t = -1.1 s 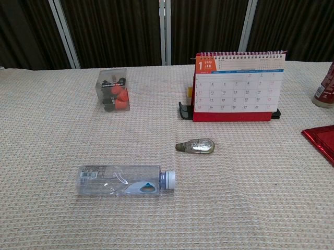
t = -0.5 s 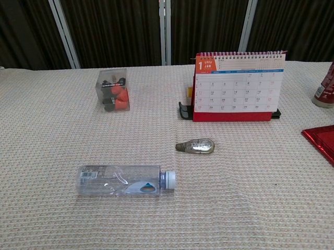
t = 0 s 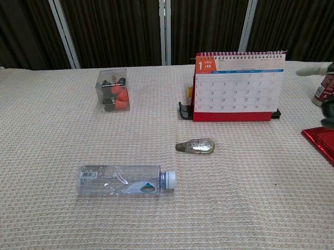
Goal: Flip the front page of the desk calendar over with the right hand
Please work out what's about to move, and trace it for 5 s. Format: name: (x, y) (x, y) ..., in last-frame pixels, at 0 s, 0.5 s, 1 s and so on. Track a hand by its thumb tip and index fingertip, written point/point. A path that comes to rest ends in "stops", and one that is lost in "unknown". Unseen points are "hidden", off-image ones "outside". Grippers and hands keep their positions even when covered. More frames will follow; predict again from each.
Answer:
red and white desk calendar: (237, 86) (237, 86) (237, 86) (237, 86) (237, 86) (236, 86) (230, 85) (230, 83) (230, 81) (230, 82) (230, 87)
right black robot hand: (297, 72)/(321, 106) (241, 87)/(255, 94) (253, 101)/(264, 101) (262, 104)/(272, 104) (263, 108)/(274, 106) (256, 105)/(265, 103) (233, 95)/(242, 94) (224, 61)/(233, 60) (229, 2)/(234, 4) (246, 14)/(249, 21) (245, 47)/(247, 52)

